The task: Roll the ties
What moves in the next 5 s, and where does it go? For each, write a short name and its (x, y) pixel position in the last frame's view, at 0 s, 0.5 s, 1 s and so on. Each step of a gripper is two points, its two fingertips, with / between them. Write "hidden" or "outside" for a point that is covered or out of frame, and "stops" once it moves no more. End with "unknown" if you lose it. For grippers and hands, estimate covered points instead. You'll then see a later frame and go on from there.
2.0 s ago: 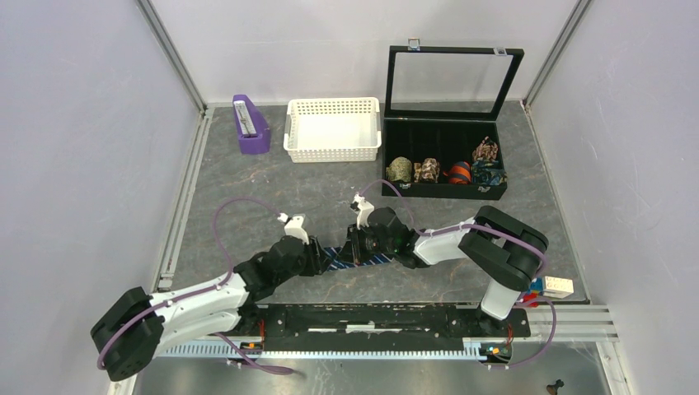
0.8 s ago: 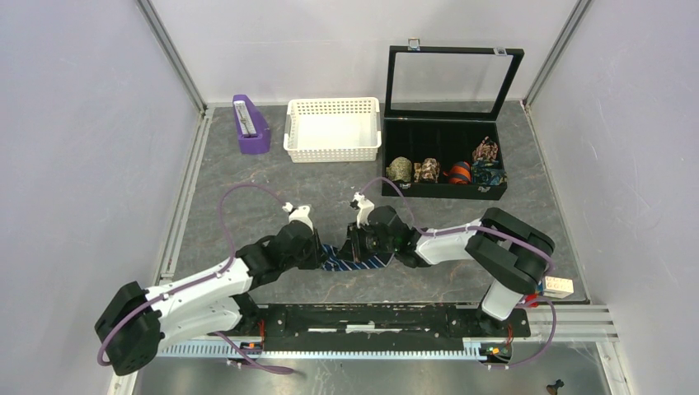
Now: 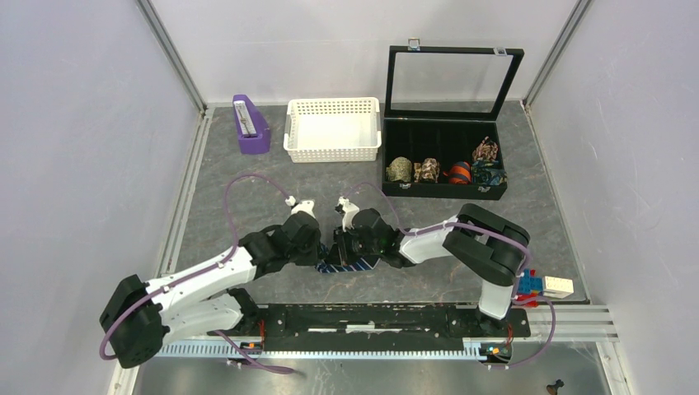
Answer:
robot's left gripper: (320, 255)/(323, 255) (321, 257)/(323, 257) (323, 257)/(326, 257) (327, 257)/(331, 257) (325, 257)/(337, 258) (329, 252)/(341, 253) (325, 247)/(334, 248) (306, 251)/(324, 251) (302, 251)/(320, 251) (302, 252)/(320, 252) (307, 255)/(326, 256)
robot's right gripper: (325, 261)/(326, 261) (325, 263)/(326, 262) (327, 263)/(328, 262) (337, 260)/(338, 260) (342, 259)/(343, 259) (341, 257)/(342, 256) (341, 255)/(342, 254) (327, 248)/(329, 247) (327, 253)/(329, 252) (331, 257)/(332, 256) (333, 258)/(335, 257)

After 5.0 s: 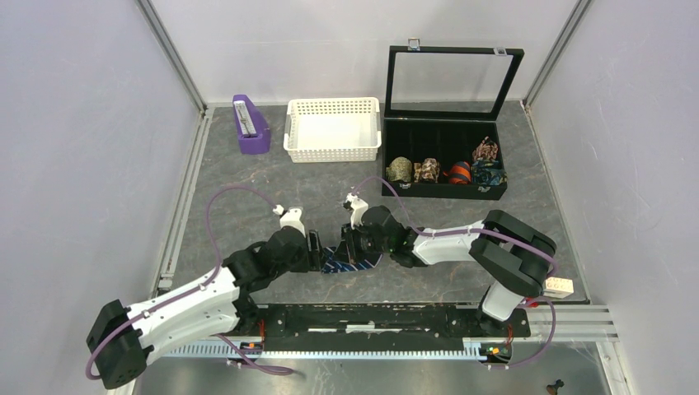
robot's left gripper: (308, 256)/(327, 256) (313, 256)/(331, 257) (315, 258)/(332, 258) (319, 257)/(333, 257) (322, 259)/(333, 258) (325, 259)/(334, 259) (328, 260)/(335, 259) (333, 259)/(334, 259) (327, 260)/(329, 259) (325, 260)/(327, 260) (321, 258)/(323, 258)

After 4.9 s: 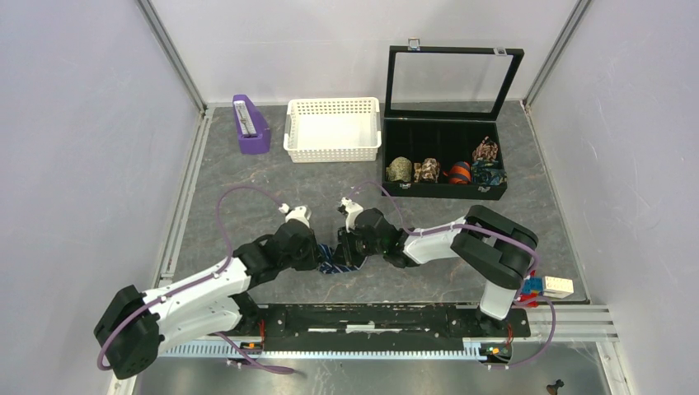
robot's left gripper: (322, 258)/(324, 258) (318, 257)/(320, 256) (319, 256)/(321, 256) (316, 257)/(318, 257) (318, 256)/(320, 256) (318, 252)/(320, 253) (309, 250)/(311, 251) (316, 250)/(318, 250) (321, 250)/(331, 253) (326, 247)/(342, 252) (310, 241)/(331, 244)
robot's right gripper: (331, 261)/(332, 261) (334, 259)/(334, 259) (329, 257)/(329, 257) (323, 259)/(323, 259) (323, 259)/(323, 259) (330, 257)/(330, 257) (344, 255)/(344, 255) (357, 250)/(357, 250) (360, 249)/(361, 249) (361, 249)/(361, 249) (357, 245)/(357, 244)

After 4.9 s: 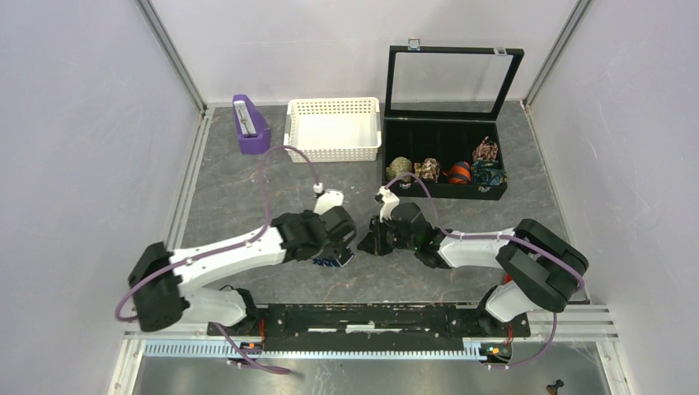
robot's left gripper: (315, 242)/(335, 246) (296, 243)/(318, 241) (293, 249)/(313, 247) (301, 249)/(320, 247) (307, 250)/(323, 248) (313, 253)/(326, 251) (320, 253)/(327, 252) (319, 251)/(322, 251) (312, 250)/(316, 249) stops
robot's right gripper: (358, 246)/(359, 246) (333, 239)/(335, 238) (327, 245)/(329, 244) (330, 248)/(332, 248) (333, 250)/(334, 250) (335, 251)/(336, 251) (334, 251)/(335, 251) (333, 251)/(334, 250) (332, 251)/(333, 251) (326, 254)/(327, 253) (324, 253)/(325, 253)

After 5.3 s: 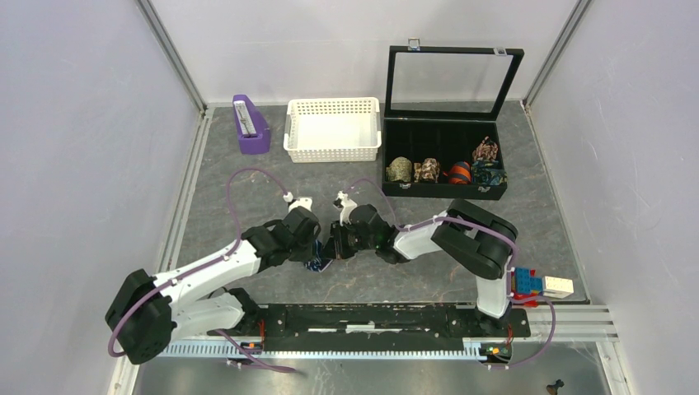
robot's left gripper: (309, 252)/(313, 252) (308, 251)/(311, 252) (306, 249)/(310, 250) (309, 251)/(313, 252) (312, 251)/(322, 255) (314, 247)/(335, 254) (294, 243)/(322, 246) (293, 250)/(316, 246) (300, 254)/(319, 250) (310, 255)/(320, 253) (319, 254)/(323, 253)
robot's right gripper: (320, 255)/(321, 255) (318, 256)/(319, 256) (343, 248)/(344, 248) (363, 245)/(364, 244) (370, 245)/(371, 244) (370, 245)/(373, 244) (355, 248)/(364, 244) (344, 250)/(353, 246) stops

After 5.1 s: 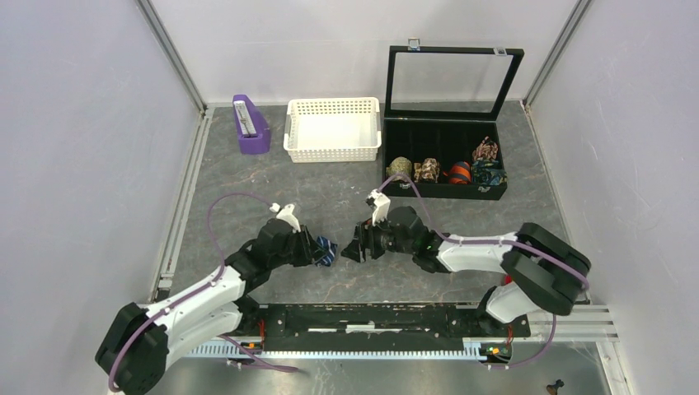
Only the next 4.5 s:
blue striped tie: (324, 252) (346, 257) (358, 266) (361, 270) (361, 275) (358, 269) (366, 222) (406, 147) (438, 138) (454, 145)
robot's left gripper: (322, 252)/(326, 252) (344, 254)/(347, 255) (359, 265)/(362, 267) (362, 267)/(363, 270) (363, 272)/(364, 276) (359, 258)/(366, 275) (319, 226)/(343, 235) (274, 232)/(305, 235) (268, 232)/(299, 234) (268, 233)/(299, 235)
robot's right gripper: (342, 252)/(355, 244) (356, 256)/(366, 232) (360, 272)/(364, 248) (364, 277)/(362, 266) (364, 275)/(363, 274) (361, 272)/(361, 271) (365, 219)/(365, 218) (408, 146)/(410, 146) (451, 139)/(453, 139) (456, 144)/(457, 144)

